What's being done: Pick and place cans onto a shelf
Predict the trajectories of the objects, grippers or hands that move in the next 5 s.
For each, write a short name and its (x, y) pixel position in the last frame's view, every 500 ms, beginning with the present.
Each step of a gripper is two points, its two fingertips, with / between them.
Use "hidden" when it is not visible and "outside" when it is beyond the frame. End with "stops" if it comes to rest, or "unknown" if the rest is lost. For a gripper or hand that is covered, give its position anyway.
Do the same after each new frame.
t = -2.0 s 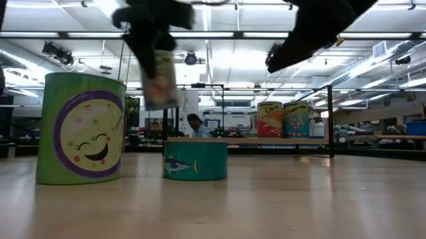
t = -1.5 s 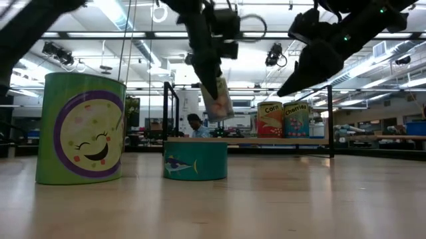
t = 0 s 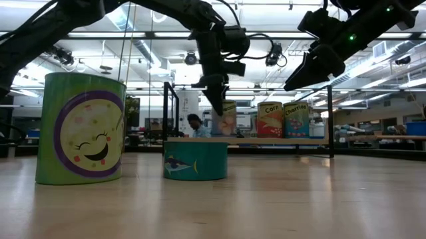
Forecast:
peaches can: (224, 119) (226, 119) (226, 119) (227, 119) (233, 119) (238, 120) (242, 121) stops
robot's left gripper: (222, 110)/(220, 114) (234, 105)/(234, 108) (222, 81)/(224, 80) (211, 107)/(214, 109) (220, 106)/(225, 110) (226, 104)/(232, 106) (231, 97)/(238, 102) (235, 99)/(243, 101) (235, 100)/(243, 108) (229, 88)/(236, 87) (236, 71)/(238, 68)
robot's right gripper: (284, 90)/(286, 84) (284, 90)/(287, 85) (285, 91)/(287, 85) (285, 91)/(287, 85) (285, 91)/(287, 85) (285, 91)/(287, 85) (285, 91)/(287, 85) (284, 90)/(287, 85) (284, 89)/(286, 84) (283, 88)/(285, 83) (274, 74)/(276, 75)

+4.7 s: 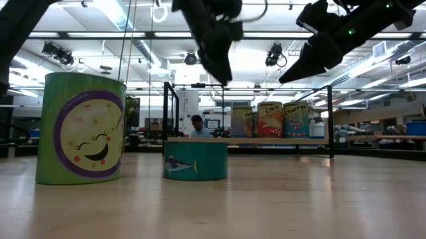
robot's left gripper: (225, 85)/(230, 80) (245, 62)/(250, 63) (264, 55)/(255, 46) (211, 40)/(196, 31) (166, 23)/(143, 9) (138, 19)/(113, 4) (110, 20)/outside (120, 38)/(96, 27) (120, 44)/(96, 35) (111, 42)/(85, 34) (114, 59)/(91, 42)
robot's right gripper: (279, 82)/(281, 80) (267, 63)/(271, 67) (257, 52)/(265, 68) (206, 34)/(223, 53) (159, 21)/(183, 39) outside/(161, 22) outside/(138, 13) outside/(132, 18) (105, 16)/(137, 39) (111, 33)/(141, 50) (137, 56)/(158, 62)

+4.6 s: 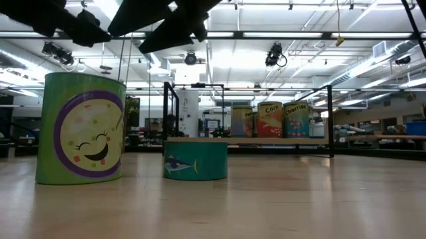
oranges can: hidden hidden hidden hidden hidden (147, 129) (173, 120) (199, 110) (225, 100) (235, 115) (239, 118)
robot's left gripper: (110, 39)/(83, 27) (114, 57)/(94, 39) (76, 93)/(69, 82) (69, 117)/(61, 113) (109, 117)/(100, 113) (129, 116)/(125, 116) (148, 118)/(148, 118) (147, 107)/(144, 104) (147, 102)/(141, 92) stops
robot's right gripper: (114, 34)/(142, 51) (153, 62)/(171, 64) (166, 71)/(179, 71) (153, 67)/(167, 74) (161, 74)/(173, 80) (179, 112)/(189, 111) (165, 112)/(179, 116) (187, 100)/(196, 102) (215, 90)/(223, 88) (225, 109)/(235, 106) (228, 111)/(240, 106)

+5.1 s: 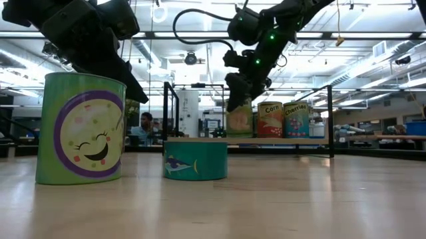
oranges can: (239, 118) (243, 119) (246, 119) stops
green smiley-face can: (81, 129) (81, 129) (81, 129) (81, 129) (81, 129) (81, 129) (98, 130) (127, 131) (155, 132) (185, 118) (210, 108)
teal tuna can: (195, 161) (195, 161) (195, 161) (195, 161) (195, 161) (195, 161) (200, 161) (208, 161) (216, 161) (220, 161) (223, 161)
robot's left gripper: (147, 102)/(141, 93) (147, 102)/(141, 92) (147, 102)/(141, 92) (146, 103)/(139, 94) (115, 88)/(85, 72) (24, 112)/outside (81, 127)/(39, 115) (127, 111)/(112, 104) (135, 99)/(120, 92) (131, 68)/(107, 54) (123, 79)/(95, 59)
robot's right gripper: (228, 111)/(241, 107) (231, 106)/(243, 100) (240, 106)/(250, 95) (231, 88)/(242, 79) (213, 67)/(224, 72) (178, 63)/(191, 74) (151, 90)/(168, 102) (130, 95)/(154, 105) (138, 102)/(156, 109) (187, 70)/(197, 72) (200, 98)/(209, 97)

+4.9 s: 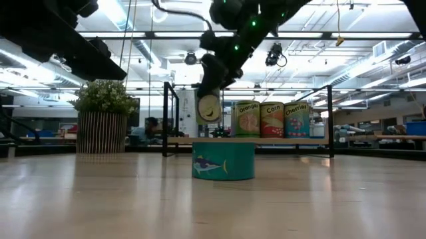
green smiley-face can: (208, 106) (215, 115) (220, 120) (222, 121) (222, 121) (222, 121) hidden (222, 121) stops
teal tuna can: (223, 161) (223, 161) (223, 161) (223, 161) (223, 161) (223, 161) (222, 160) (214, 148) (200, 121) (192, 109) (193, 118)
robot's left gripper: (123, 78)/(95, 57) (124, 76)/(96, 55) (124, 76)/(97, 55) (124, 78)/(96, 58) (123, 78)/(95, 57) (120, 79)/(90, 58) (118, 83)/(88, 63) (114, 60)/(83, 31) (97, 47)/(61, 17) (96, 51)/(61, 23) (98, 53)/(65, 27)
robot's right gripper: (197, 96)/(207, 94) (205, 103)/(215, 102) (210, 106)/(222, 101) (206, 94)/(217, 90) (180, 80)/(182, 87) (189, 140)/(187, 138) (216, 163)/(206, 150) (205, 150)/(205, 141) (184, 111)/(192, 109) (182, 110)/(190, 107) (179, 115)/(187, 112)

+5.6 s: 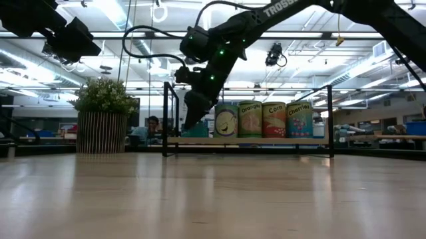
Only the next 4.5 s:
robot's left gripper: (98, 53)/(65, 26) (98, 53)/(65, 26) (98, 54)/(65, 31) (107, 45)/(80, 18) (117, 35)/(91, 13) (136, 45)/(113, 26) (144, 43)/(132, 28) (122, 43)/(109, 29) (121, 60)/(112, 49) (119, 63)/(115, 56)
robot's right gripper: (185, 128)/(192, 122) (193, 128)/(199, 116) (188, 106)/(195, 97) (199, 98)/(205, 93) (216, 94)/(222, 91) (243, 50)/(246, 64) (293, 30)/(290, 47) (319, 15)/(314, 34) (323, 20)/(320, 37) (330, 42)/(328, 58)

